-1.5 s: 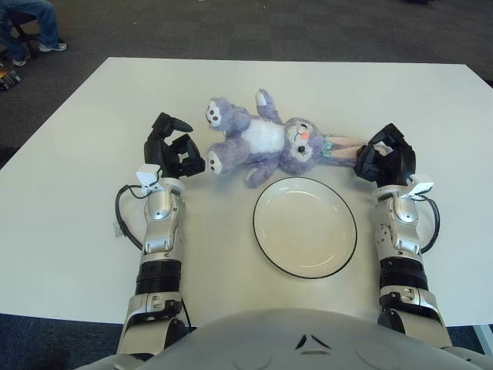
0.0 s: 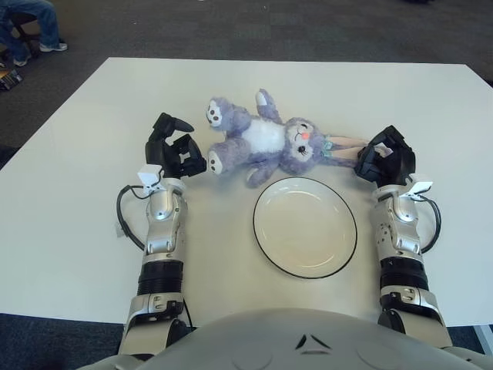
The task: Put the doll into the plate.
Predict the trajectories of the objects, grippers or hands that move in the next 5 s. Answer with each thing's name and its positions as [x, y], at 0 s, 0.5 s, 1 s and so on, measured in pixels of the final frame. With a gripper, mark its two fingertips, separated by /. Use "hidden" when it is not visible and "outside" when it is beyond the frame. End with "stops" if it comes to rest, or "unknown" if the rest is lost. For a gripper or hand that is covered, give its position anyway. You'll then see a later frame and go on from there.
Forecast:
left gripper: [187, 135]/[194, 129] [189, 134]/[196, 129] [191, 133]/[198, 128] [193, 132]/[200, 128] [193, 132]/[200, 127] [195, 133]/[202, 129] [195, 133]/[202, 129] [198, 134]/[204, 129] [200, 134]/[206, 129] stops
right gripper: [364, 147]/[367, 145] [363, 140]/[363, 141] [361, 132]/[359, 137] [357, 126]/[356, 129] [344, 125]/[347, 117] [333, 125]/[338, 108] [331, 131]/[326, 95] [327, 135]/[315, 86] [324, 137]/[308, 85] [318, 143]/[301, 92] [311, 150]/[292, 101]

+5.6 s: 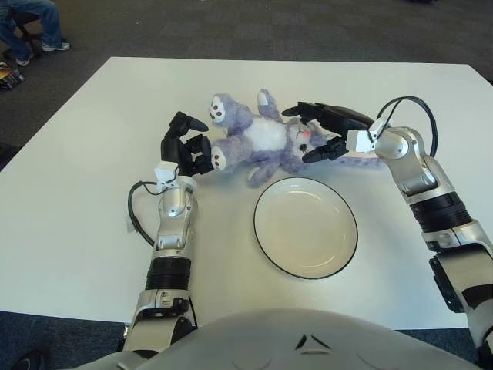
purple plush rabbit doll: [276, 140] [276, 136] [277, 132] [278, 131] [278, 130] [280, 127] [281, 126] [280, 124] [280, 123] [281, 124] [283, 125]
right gripper: [302, 160]/[281, 113] [301, 161]/[282, 114] [299, 162]/[282, 115] [298, 162]/[282, 116] [297, 163]/[283, 117] [292, 163]/[282, 116] [288, 161]/[282, 112] [285, 160]/[281, 111] [284, 159]/[281, 113] [287, 158]/[284, 116] [290, 156]/[287, 116]

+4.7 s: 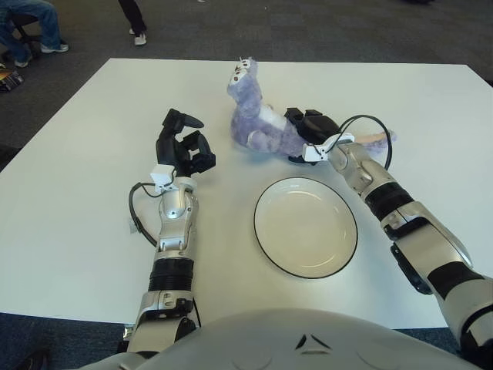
purple plush rabbit doll: [282, 125] [284, 125] [286, 125] [289, 126] [295, 123] [301, 111] [305, 108] [309, 119] [313, 142] [317, 165] [318, 177]
right gripper: [288, 158]/[284, 116] [291, 155]/[288, 116] [292, 154]/[289, 116] [298, 155]/[295, 116] [308, 155]/[303, 114] [318, 148]/[314, 102] [325, 150]/[322, 99] [332, 162]/[325, 111] [342, 181]/[328, 129] [352, 200]/[330, 147] [358, 209]/[330, 156]

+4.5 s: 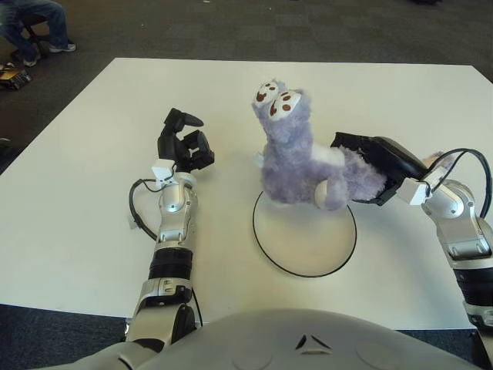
purple plush rabbit doll: [317, 165] [318, 177] [318, 188] [319, 200] [319, 200] [318, 199] [316, 197] [312, 200] [312, 209] [311, 206] [310, 205]
right gripper: [352, 200]/[330, 147] [358, 209]/[330, 156] [364, 219]/[329, 165] [370, 229]/[328, 174] [366, 232]/[328, 175] [362, 235]/[326, 174] [358, 236]/[321, 172] [360, 238]/[314, 174] [371, 247]/[308, 177] [365, 226]/[311, 160] [363, 206]/[317, 143]

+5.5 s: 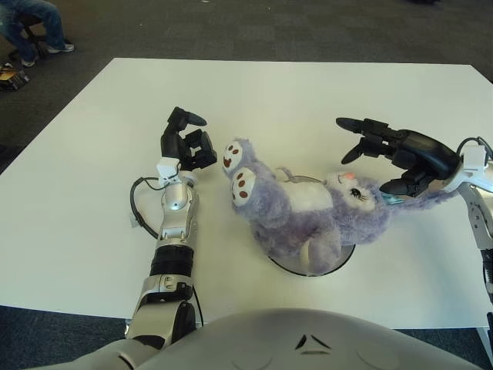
purple plush rabbit doll: [312, 209] [312, 209] [312, 209] [312, 209] [312, 209] [313, 210] [314, 215] [314, 221] [311, 223] [309, 224] [306, 226]
white plate with dark rim: [304, 226] [304, 226] [304, 226] [304, 226] [304, 226] [304, 226] [304, 226] [303, 226] [300, 226] [297, 226] [294, 227]
right gripper: [380, 189]/[336, 121] [394, 181]/[341, 117] [399, 162]/[358, 106] [396, 141]/[371, 104] [393, 125]/[379, 107] [387, 120]/[380, 114] [370, 128]/[367, 125] [349, 138]/[350, 136] [345, 139]/[346, 137] [341, 140]/[343, 138] [337, 141]/[340, 139]

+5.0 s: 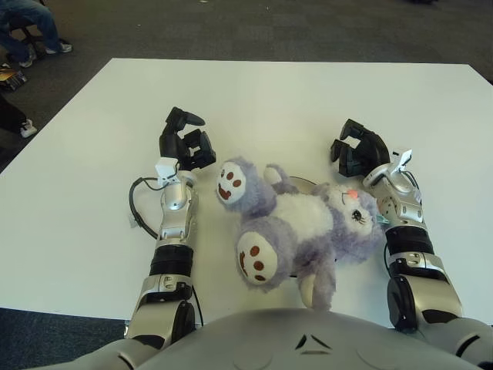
white plate with dark rim: [294, 227] [293, 227] [293, 227] [288, 227] [283, 227] stops
left gripper: [203, 131]/[205, 123] [203, 131]/[205, 123] [203, 131]/[205, 123] [206, 136]/[209, 130] [212, 141]/[214, 138] stops
right gripper: [337, 141]/[340, 139] [338, 140]/[341, 138] [340, 138]/[344, 136] [347, 135]/[349, 134] stops

